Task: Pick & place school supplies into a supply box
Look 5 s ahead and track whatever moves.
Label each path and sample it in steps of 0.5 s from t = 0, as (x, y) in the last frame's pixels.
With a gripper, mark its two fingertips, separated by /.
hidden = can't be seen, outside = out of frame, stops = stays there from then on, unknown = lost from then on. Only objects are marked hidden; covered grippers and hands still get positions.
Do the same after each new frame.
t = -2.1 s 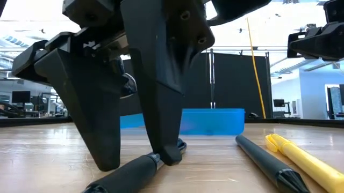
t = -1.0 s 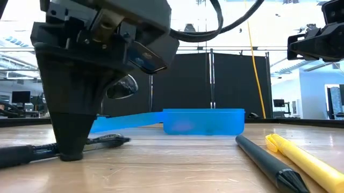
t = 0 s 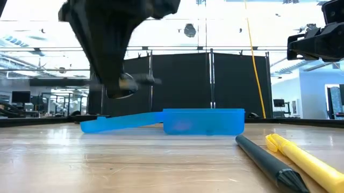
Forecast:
black retractable gel pen: (90, 82) (141, 80) (191, 78) hidden hidden hidden hidden hidden hidden hidden hidden
robot's left gripper: (104, 94)/(105, 95) (179, 48)/(182, 47) (195, 70)/(197, 70) (195, 113)/(197, 113) (190, 115)/(192, 115) (181, 126)/(186, 126) (183, 102)/(199, 97) outside outside outside (86, 32)/(86, 32)
robot's right gripper: (294, 41)/(294, 41) (294, 41)/(294, 41) (294, 42)/(294, 42) (295, 44)/(295, 44) (295, 45)/(295, 45) (295, 43)/(295, 43) (295, 44)/(295, 44) (294, 42)/(294, 42) (292, 31)/(292, 31) (298, 12)/(298, 12) outside

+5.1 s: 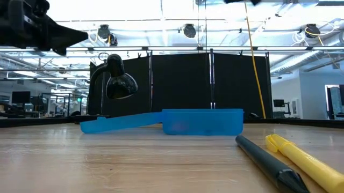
yellow highlighter: (309, 164) (309, 164) (309, 164) (309, 164) (309, 163) (314, 162) (317, 161) (284, 130) (218, 85) (192, 89) (189, 99)
robot's left gripper: (88, 34)/(87, 34) (90, 50)/(89, 49) (88, 52)/(87, 52) (89, 53)/(88, 52) (89, 54)/(88, 53) (88, 58)/(87, 58) (88, 59)/(87, 58) (88, 60)/(87, 59) (89, 65)/(87, 64) (86, 75)/(85, 75) (86, 78)/(84, 78)
robot's right gripper: outside outside (230, 52)/(230, 52) (278, 20)/(244, 24) (316, 107)/(266, 98) (316, 146)/(274, 134) (313, 164)/(298, 160) (299, 124)/(292, 123) (219, 80)/(216, 80) (196, 86)/(194, 85) (188, 100)/(186, 99)

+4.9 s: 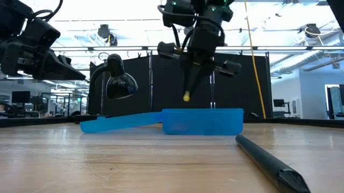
yellow highlighter: (187, 96) (198, 113) (205, 125) (204, 125) (205, 124) (206, 123) (204, 125) stops
robot's left gripper: (86, 77)/(84, 77) (85, 78)/(84, 78) (85, 78)/(84, 78) (84, 78)/(82, 78) (83, 77)/(81, 77) (83, 77)/(81, 77) (84, 75)/(82, 75) (84, 75)/(82, 75) (85, 73)/(83, 72) (89, 60)/(88, 60) (97, 49)/(96, 47)
robot's right gripper: (188, 97)/(186, 96) (202, 121)/(200, 121) (204, 124)/(202, 123) (203, 122)/(199, 121) (204, 118)/(200, 117) (205, 117)/(201, 116) (210, 127)/(202, 126) (209, 113)/(197, 110) (193, 39)/(192, 39) outside (264, 15)/(264, 15)

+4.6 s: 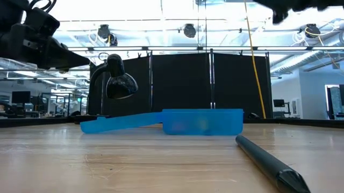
black stick pen: (271, 165) (271, 165) (271, 165) (271, 165) (271, 165) (271, 165) (271, 165) (272, 165) (268, 165) (252, 164) (229, 159)
robot's left gripper: (90, 61)/(89, 60) (108, 30)/(107, 28) (197, 18)/(197, 17) (253, 54)/(249, 55) (252, 82)/(224, 97) (296, 85)/(216, 125) (264, 131)/(212, 150) (292, 119)/(246, 140) (248, 177)/(210, 185) (201, 181)/(197, 181) (181, 182)/(168, 183)
robot's right gripper: outside (265, 15)/(265, 15) (265, 22)/(265, 22) (266, 26)/(266, 26) (266, 29)/(266, 29) (266, 31)/(266, 31) (265, 37)/(265, 37) (265, 41)/(265, 41) (265, 45)/(265, 45) stops

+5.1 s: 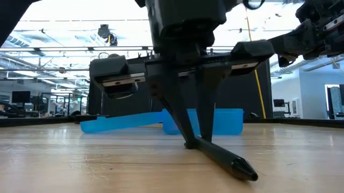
black stick pen: (224, 158) (220, 158) (215, 159) (210, 148) (204, 121) (197, 94) (196, 82) (196, 74) (194, 93) (193, 108) hidden
robot's left gripper: (180, 184)/(167, 185) (184, 186)/(167, 188) (195, 176)/(172, 179) outside (177, 154)/(172, 155) (192, 98)/(189, 98) (191, 67)/(189, 68) (195, 76)/(193, 76) (203, 96)/(201, 96) (194, 120)/(192, 120) (193, 125)/(187, 126)

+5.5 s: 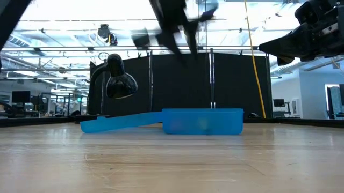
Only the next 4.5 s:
robot's left gripper: (199, 73)/(189, 77) outside outside (81, 13)/(80, 13) (66, 10)/(66, 10) (77, 42)/(77, 42) (77, 41)/(77, 41) (79, 45)/(78, 44) stops
robot's right gripper: (262, 48)/(262, 48) (262, 43)/(262, 43) (264, 24)/(263, 24) (261, 24)/(261, 24) (267, 22)/(267, 22) (259, 43)/(259, 43) (270, 36)/(270, 36) stops

